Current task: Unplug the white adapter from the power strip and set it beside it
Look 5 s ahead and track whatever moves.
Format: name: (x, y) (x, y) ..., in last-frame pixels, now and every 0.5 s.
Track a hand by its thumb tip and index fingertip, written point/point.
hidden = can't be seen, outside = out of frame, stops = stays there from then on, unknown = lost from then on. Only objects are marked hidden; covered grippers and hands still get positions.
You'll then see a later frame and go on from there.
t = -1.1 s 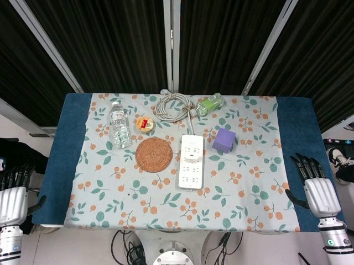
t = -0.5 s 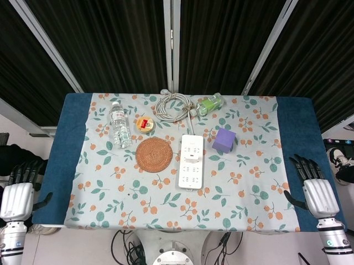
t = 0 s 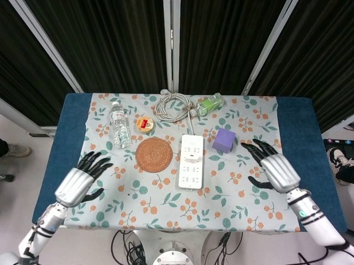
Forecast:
left robot hand: (103, 189)/(112, 164) (151, 193)/(169, 175) (171, 199)/(190, 184) (179, 199)/(198, 186) (176, 198)/(195, 185) (176, 198)/(195, 184) (177, 197)/(195, 184) (177, 196)/(195, 183) (176, 195)/(195, 181) stops
right robot hand: (248, 177)/(241, 144) (211, 167)/(199, 135) (198, 166)/(184, 137) (193, 166)/(181, 141) (193, 165)/(183, 146) (192, 163)/(186, 150) (191, 163)/(186, 151) (193, 162)/(188, 151) (195, 162)/(191, 151) (196, 161)/(193, 150) (198, 159)/(195, 149)

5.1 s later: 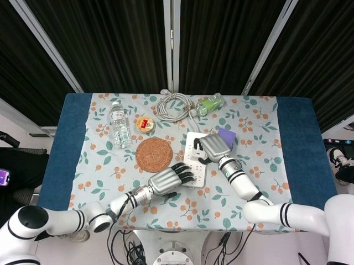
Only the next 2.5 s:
white plug adapter: (198, 154) (194, 155) (199, 152) (224, 162) (219, 163) (216, 161)
left robot hand: (176, 193)/(194, 179) (176, 194)/(194, 179) (176, 194)/(194, 179) (161, 181)/(175, 162) (130, 168)/(139, 144) (74, 167)/(70, 140)
right robot hand: (199, 159)/(195, 149) (191, 158)/(194, 155) (198, 155)/(206, 152) (224, 167)/(233, 164) (232, 166)/(227, 144) (269, 165)/(269, 136)

